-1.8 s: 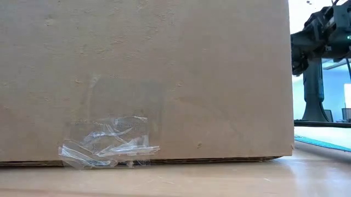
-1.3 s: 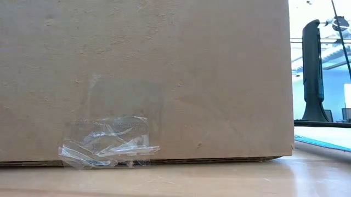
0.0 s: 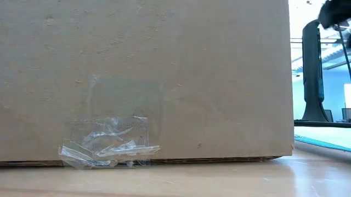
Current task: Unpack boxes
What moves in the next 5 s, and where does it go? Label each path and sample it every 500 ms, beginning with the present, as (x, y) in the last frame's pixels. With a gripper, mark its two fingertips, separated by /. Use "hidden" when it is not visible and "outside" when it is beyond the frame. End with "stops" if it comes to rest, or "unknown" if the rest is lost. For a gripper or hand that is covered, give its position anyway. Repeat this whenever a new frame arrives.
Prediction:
white and blue padded mailer: (321, 137) (321, 137) (321, 137) (321, 138) (321, 139) (321, 140) (318, 140) (308, 136) (301, 131) stops
right gripper: (321, 26)/(328, 27) outside outside outside outside outside outside (325, 125)/(332, 128) (303, 114)/(306, 115) outside outside

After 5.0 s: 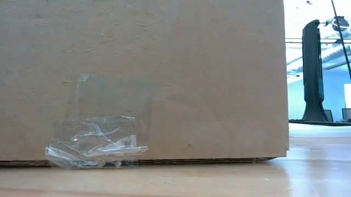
brown cardboard box: (138, 74) (138, 74) (138, 74) (138, 74) (138, 74) (142, 75) (150, 79) (121, 80) (99, 81) (86, 74) (98, 65)
white and blue padded mailer: (299, 130) (296, 130) (296, 130) (296, 130) (296, 130) (292, 129) (272, 128) (262, 127) stops
gray utility knife: hidden hidden hidden hidden hidden hidden (347, 112) (346, 86) (344, 84) (343, 83) (341, 81)

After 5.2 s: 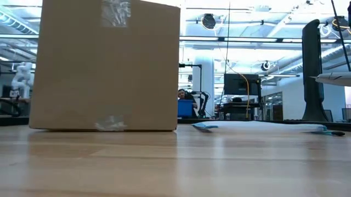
gray utility knife: (341, 79) (337, 73) (335, 63) (333, 60) (324, 44) (280, 27) (251, 17) (240, 11) (232, 13) (226, 15) (228, 17)
left gripper: outside outside (107, 63)/(116, 62) (151, 45)/(154, 44) (206, 18)/(201, 13) (217, 10)/(208, 0) (216, 22)/(208, 2) (214, 27)/(210, 3) (212, 26)/(212, 1) (211, 25)/(214, 0) (212, 20)/(212, 0)
right gripper: outside outside outside outside (350, 61)/(348, 42) (306, 43)/(293, 24) (268, 32)/(260, 14) (256, 26)/(249, 7) (248, 28)/(241, 8) (246, 29)/(239, 9) (268, 26)/(259, 10)

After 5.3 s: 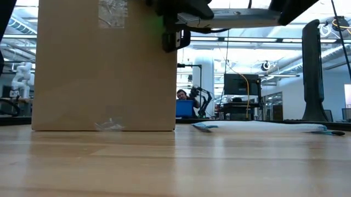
brown cardboard box: (105, 64) (106, 63) (112, 65) stops
gray utility knife: (229, 19) (232, 4) hidden hidden hidden hidden hidden hidden hidden hidden hidden
left gripper: (213, 16)/(211, 0) (214, 4)/(213, 0) outside outside outside outside outside outside outside outside outside

